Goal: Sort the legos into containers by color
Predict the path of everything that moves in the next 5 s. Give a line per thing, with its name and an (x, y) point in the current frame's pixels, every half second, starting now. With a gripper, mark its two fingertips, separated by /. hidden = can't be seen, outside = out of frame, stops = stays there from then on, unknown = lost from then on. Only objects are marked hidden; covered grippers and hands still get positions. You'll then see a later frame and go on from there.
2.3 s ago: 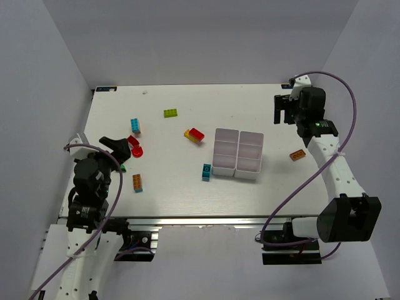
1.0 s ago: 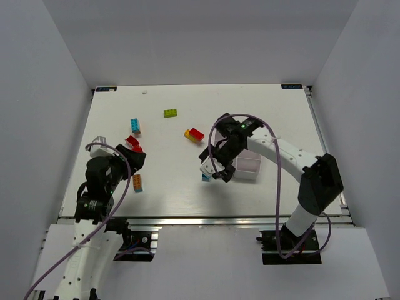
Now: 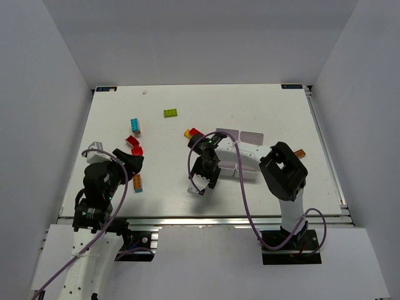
teal lego brick: hidden hidden (230, 127) (229, 130) (228, 136) hidden hidden hidden hidden hidden hidden
robot's left gripper: (130, 165)/(142, 156) (129, 167)/(141, 158) (130, 166)/(142, 156) (132, 167)/(143, 156) (129, 166)/(141, 155) (127, 158)/(139, 146) (123, 139)/(133, 131) (129, 127)/(139, 124) (130, 123)/(142, 121) (131, 126)/(142, 124) (130, 129)/(141, 126)
robot's right gripper: (209, 178)/(198, 173) (202, 176)/(196, 173) (178, 148)/(177, 140) (225, 122)/(228, 117) (223, 128)/(226, 122) (222, 131)/(225, 124) (221, 129)/(229, 113) (222, 134)/(227, 121) (222, 139)/(227, 125) stops

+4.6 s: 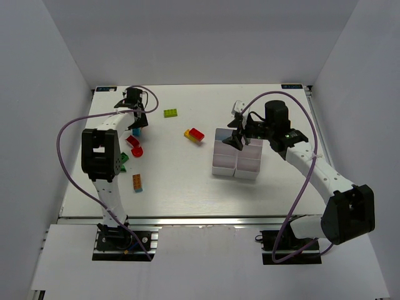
long teal lego brick: (136, 129) (136, 129) (136, 129) (137, 128) (142, 128) (157, 130) (173, 135) (180, 140) (182, 141) (190, 135) (214, 132)
rounded orange patterned lego: (140, 129) hidden hidden hidden hidden hidden (173, 123) (182, 128) (184, 129) (215, 104) (240, 115)
robot's left gripper: (130, 129)/(141, 126) (130, 128)/(142, 126) (130, 133)/(140, 131) (134, 131)/(140, 130) (134, 130)/(140, 129) (147, 118)/(153, 115) (178, 140)/(179, 139) (184, 143)/(185, 142) (186, 144)/(187, 143) (186, 142)/(190, 140) (213, 136)/(220, 136)
robot's right gripper: (222, 140)/(227, 126) (222, 140)/(227, 126) (222, 140)/(228, 126) (222, 140)/(228, 126) (222, 140)/(228, 126) (211, 134)/(215, 128) (196, 122)/(197, 120) (187, 131)/(185, 129) (185, 129)/(184, 128) (214, 94)/(217, 91) (238, 122)/(243, 118)

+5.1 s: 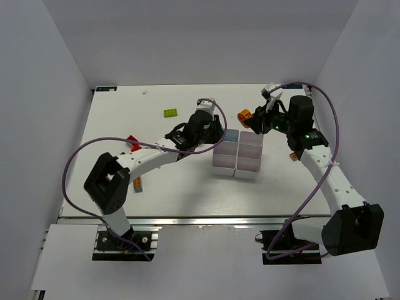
long teal lego brick: (219, 132) hidden (227, 138) (227, 139) (226, 139) (226, 139) (226, 139) (226, 139) (226, 139) (226, 139) hidden
rounded orange patterned lego: (245, 118) (246, 122) (249, 127) (248, 134) (247, 137) (248, 141) stops
flat brown lego plate: (137, 182) (137, 182) (137, 182) (137, 182) (137, 182) (137, 182) (137, 182) (137, 182) (138, 181) (146, 169) (185, 149)
small teal lego brick: (138, 188) (138, 188) (138, 188) (138, 188) (138, 188) (138, 188) (138, 188) (138, 188) (141, 187) (149, 174) (191, 153)
robot's left gripper: (216, 133)/(224, 134) (219, 131)/(230, 132) (218, 125)/(230, 126) (174, 130)/(195, 124) (147, 157)/(166, 147) (136, 176)/(155, 164) (124, 180)/(138, 171) (131, 179)/(145, 173) (134, 185)/(144, 181) (143, 170)/(150, 167) (186, 149)/(190, 146)
robot's right gripper: (244, 121)/(249, 116) (246, 125)/(251, 120) (250, 130)/(255, 124) (250, 140)/(253, 133) (250, 141)/(253, 134) (249, 140)/(253, 129) (243, 134)/(248, 123) (243, 132)/(248, 121) (242, 133)/(248, 122) (237, 138)/(243, 125) (208, 139)/(212, 138)

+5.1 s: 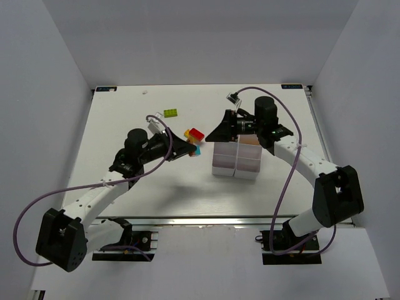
flat brown lego plate: (191, 147) (197, 141) (198, 139) (197, 138) (196, 136) (189, 137) (184, 143) (183, 145) (187, 145) (197, 146) (211, 142)
small teal lego brick: (196, 151) (203, 145) (204, 143) (204, 141) (204, 139) (209, 124) (224, 127) (227, 131) (229, 134) (232, 138) (233, 138)
robot's left gripper: (192, 149)/(195, 147) (200, 143)/(202, 142) (200, 141)/(202, 140) (201, 140)/(203, 138) (198, 138)/(200, 136) (191, 139)/(194, 137) (185, 145)/(189, 143) (184, 148)/(188, 145) (184, 147)/(188, 145) (197, 148)/(201, 146) (219, 142)/(226, 142)
robot's right gripper: (205, 139)/(208, 138) (201, 140)/(203, 140) (202, 142)/(203, 142) (203, 141)/(203, 141) (205, 138)/(205, 139) (208, 125)/(210, 122) (225, 131)/(229, 125) (227, 134)/(230, 128) (226, 137)/(231, 128) (229, 126)/(229, 126) (237, 119)/(237, 119)

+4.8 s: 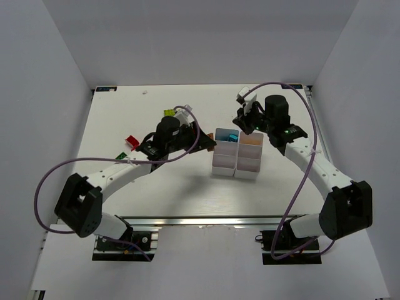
flat brown lego plate: (211, 142) hidden hidden hidden hidden (226, 152) stops
robot's left gripper: (211, 145)/(216, 143) (217, 145)/(224, 144) (216, 138)/(224, 138) (218, 141)/(226, 141) (217, 142)/(229, 142) (212, 134)/(219, 134) (167, 144)/(186, 137) (162, 154)/(180, 146) (157, 155)/(174, 145) (153, 154)/(169, 144) (150, 155)/(166, 143)
robot's right gripper: (233, 120)/(233, 120) (239, 119)/(240, 118) (242, 118)/(243, 118) (243, 119)/(244, 119) (243, 120)/(244, 120) (252, 134)/(263, 126) (281, 140)/(298, 140) (291, 147)/(309, 155) (292, 151)/(307, 158) (293, 149)/(306, 155) (294, 150)/(302, 154)

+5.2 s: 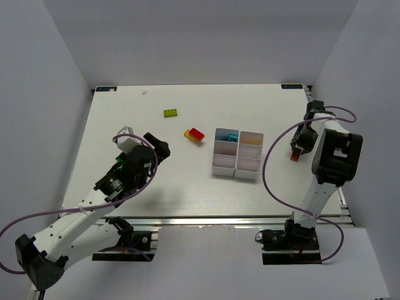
flat brown lego plate: (296, 154) (296, 154) (295, 154) (294, 153) (291, 136) (273, 126) (232, 136) (221, 147) (223, 145) (226, 152) (226, 152)
robot's left gripper: (149, 155)/(166, 143) (149, 155)/(165, 143) (147, 153)/(162, 141) (146, 153)/(162, 141) (146, 153)/(162, 141) (144, 152)/(160, 140) (143, 151)/(158, 139) (144, 151)/(158, 139) (148, 151)/(163, 140) (165, 144)/(180, 131) (179, 132)/(194, 120)
robot's right gripper: (294, 150)/(302, 154) (292, 151)/(303, 155) (291, 152)/(301, 155) (291, 153)/(298, 155) (289, 132)/(296, 133) (267, 120)/(272, 117) (229, 142)/(229, 134) (220, 152)/(219, 145) (221, 151)/(220, 143) (223, 149)/(224, 130) (230, 130)/(232, 124)

